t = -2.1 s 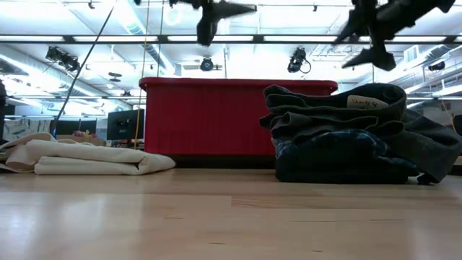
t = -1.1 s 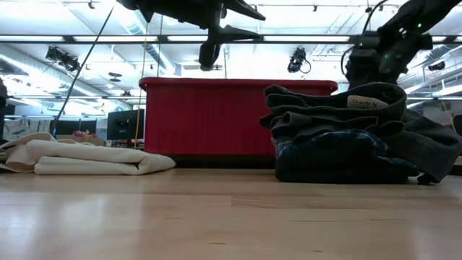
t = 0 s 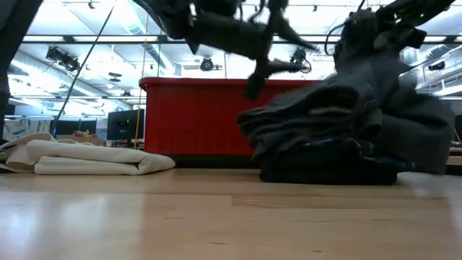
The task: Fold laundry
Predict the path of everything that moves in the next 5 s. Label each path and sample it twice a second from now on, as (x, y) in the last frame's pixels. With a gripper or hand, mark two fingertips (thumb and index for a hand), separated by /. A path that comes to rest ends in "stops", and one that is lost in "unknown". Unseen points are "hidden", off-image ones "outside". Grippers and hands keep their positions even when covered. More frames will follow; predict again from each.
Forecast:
dark grey shorts: (354, 116) (349, 123) (339, 119) (341, 83) (318, 17) (285, 11) (244, 16) hidden hidden hidden hidden
blue plaid garment: (336, 149) (327, 151) (321, 150) (329, 147) (334, 144) stops
black folded garment: (328, 166) (319, 166) (309, 166) stops
robot's left gripper: (312, 68)/(318, 53) (307, 101)/(314, 89) (305, 95)/(313, 83) (289, 35)/(294, 21) (280, 28)/(284, 16) (250, 15)/(254, 4) (201, 6)/outside (182, 5)/outside (177, 5)/outside (173, 0)/outside (173, 0)/outside
robot's right gripper: (336, 65)/(344, 97) (338, 67)/(345, 99) (333, 101)/(338, 113) (341, 36)/(341, 41) outside outside outside (240, 52)/(240, 54) (241, 103)/(243, 109) (259, 96)/(273, 112) (269, 103)/(285, 115)

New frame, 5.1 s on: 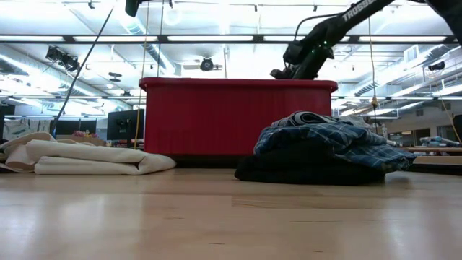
robot's left gripper: (173, 0)/outside (173, 0)/outside (174, 0)/outside outside outside outside (179, 7)/outside (244, 38)/(249, 26) (276, 114)/(287, 100) (257, 138)/(279, 117) (284, 144)/(300, 117)
robot's right gripper: (272, 105)/(289, 117) (275, 90)/(290, 103) (275, 60)/(287, 74) (247, 102)/(256, 119) (242, 136)/(252, 149) (239, 97)/(246, 112) (258, 27)/(265, 45) (299, 14)/(305, 38) (333, 66)/(341, 90) (345, 115)/(357, 136) (343, 123)/(353, 142)

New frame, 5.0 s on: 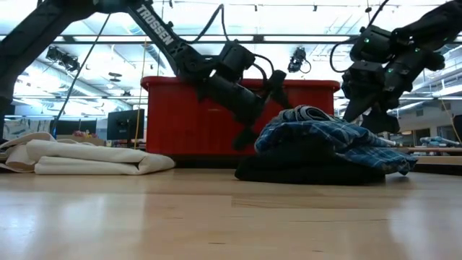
light grey folded garment: (315, 119) (310, 114) (308, 108) (308, 80) (293, 45) (279, 40) hidden hidden hidden hidden hidden
blue plaid garment: (334, 144) (328, 144) (323, 144) stops
black folded garment: (310, 165) (303, 165) (298, 165) stops
hand on the left: outside outside outside outside outside outside outside (193, 22)/(175, 69) (112, 6)/(94, 29) outside outside
robot's left gripper: (284, 144)/(300, 117) (301, 127)/(312, 98) (303, 125)/(309, 112) (297, 80)/(297, 76) (297, 19)/(297, 15) (261, 56)/(262, 53) (260, 92)/(260, 90) (249, 141)/(258, 125) (237, 135)/(249, 121) (217, 118)/(233, 110) (241, 92)/(256, 84)
robot's right gripper: (343, 123)/(353, 142) (331, 118)/(337, 138) (333, 111)/(338, 134) (333, 44)/(335, 72) outside/(343, 21) (335, 2)/(341, 23) (328, 8)/(335, 30) (326, 1)/(331, 23) stops

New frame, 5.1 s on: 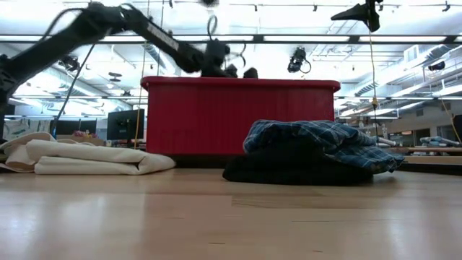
blue plaid garment: (323, 144) (323, 144) (323, 144) (323, 144) (323, 144) (323, 143) (323, 142) (323, 140) (327, 138) (339, 136) (341, 123)
black folded garment: (298, 165) (298, 165) (298, 165) (298, 165) (298, 165) (298, 165) (298, 165) (298, 165) (302, 165) (314, 165) (320, 165)
robot's left gripper: (244, 101)/(258, 93) (247, 143)/(262, 139) (252, 87)/(266, 87) (249, 54)/(261, 47) (286, 75)/(296, 59) (265, 103)/(280, 84) (243, 121)/(256, 104) (235, 146)/(258, 118) (282, 124)/(296, 89) (277, 152)/(297, 123) (308, 149)/(320, 127)
robot's right gripper: outside/(330, 19) outside/(330, 19) outside/(330, 19) outside/(332, 16) (328, 21)/(329, 43) (339, 78)/(341, 99) (347, 110)/(349, 131) (343, 126)/(345, 144) (340, 135)/(341, 153) (330, 126)/(327, 143) (332, 124)/(329, 141)

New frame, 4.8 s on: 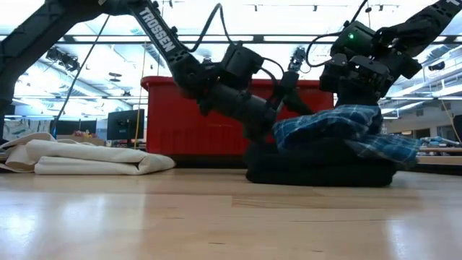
blue plaid garment: (346, 134) (334, 105) (322, 77) (310, 48) (256, 72) hidden hidden hidden hidden hidden hidden
hand on the left: outside outside outside outside outside outside (177, 0)/(152, 24) outside outside (238, 7)/(219, 18) outside
robot's left gripper: (307, 155)/(322, 123) (314, 127)/(315, 125) (327, 52)/(328, 50) (295, 31)/(295, 29) (249, 59)/(249, 58) (252, 109)/(252, 108) (246, 133)/(254, 121) (234, 117)/(245, 104) (241, 75)/(252, 66) (250, 108)/(260, 102) (258, 123)/(266, 118)
robot's right gripper: (328, 123)/(324, 140) (351, 102)/(349, 120) (365, 47)/(369, 61) outside/(382, 13) (376, 2)/(386, 16) (365, 6)/(375, 22) (360, 5)/(370, 20) (358, 7)/(367, 22) (352, 5)/(361, 20) outside/(351, 17) (342, 1)/(350, 18)

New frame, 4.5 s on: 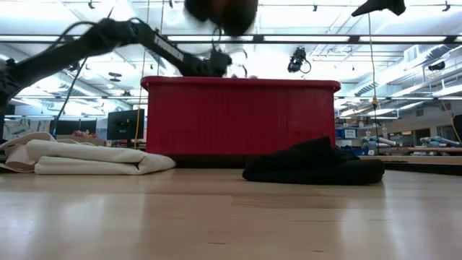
robot's left gripper: (250, 108)/(260, 102) (258, 123)/(266, 118) (249, 65)/(257, 62) (287, 54)/(294, 47) (317, 86)/(324, 73) (280, 113)/(293, 97) (221, 143)/(231, 136) (221, 147)/(239, 128) (232, 163)/(261, 131) (238, 174)/(267, 142) (259, 176)/(287, 146)
robot's right gripper: outside/(351, 17) (342, 1)/(350, 18) outside/(347, 15) outside/(344, 9) outside/(360, 16) (353, 26)/(356, 43) (343, 63)/(346, 84) (332, 99)/(336, 115) (327, 145)/(332, 155) (336, 135)/(346, 145) (357, 133)/(373, 147)

